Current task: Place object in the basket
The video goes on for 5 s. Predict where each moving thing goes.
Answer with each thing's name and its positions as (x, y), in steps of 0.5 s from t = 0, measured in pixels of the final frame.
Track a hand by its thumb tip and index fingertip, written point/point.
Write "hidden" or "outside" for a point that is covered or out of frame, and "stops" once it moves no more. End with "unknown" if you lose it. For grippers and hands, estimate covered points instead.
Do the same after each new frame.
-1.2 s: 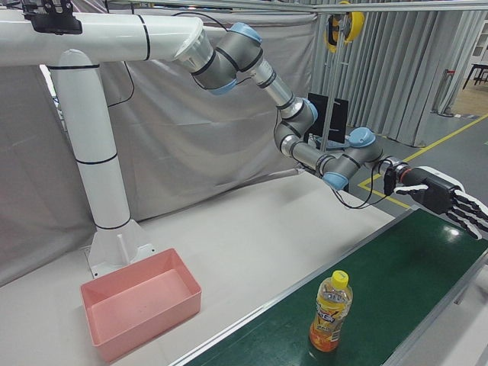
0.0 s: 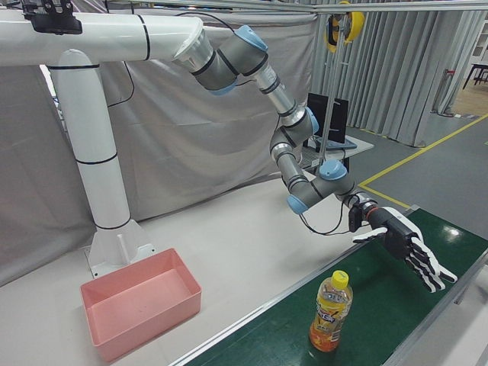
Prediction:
iced tea bottle with yellow cap: (330, 313) (330, 313) (330, 313) (330, 313) (330, 313) (329, 312) (313, 303) (296, 294) (279, 285) (223, 264) (176, 258)
five-fingered robot hand: (354, 240)/(456, 279) (332, 248)/(430, 298) (317, 257)/(416, 307) (306, 265)/(408, 311) (300, 278)/(406, 329) (294, 290)/(403, 347) (282, 287)/(360, 330) (270, 284)/(316, 313) (258, 280)/(273, 297) (204, 257)/(212, 274) (162, 245)/(161, 268)

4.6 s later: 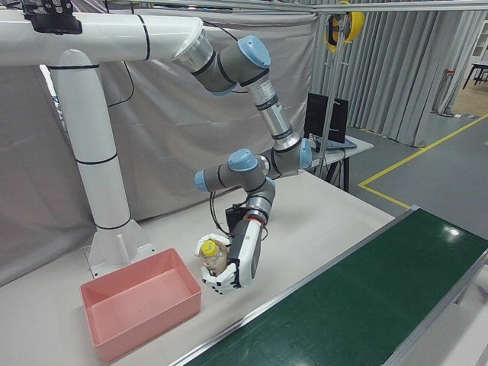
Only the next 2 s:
iced tea bottle with yellow cap: (216, 262) (171, 258) (144, 260) (143, 270) (143, 276)
five-fingered robot hand: (197, 254)/(204, 271) (157, 244)/(154, 268) (133, 240)/(125, 270) (131, 242)/(123, 279) (129, 244)/(121, 286)

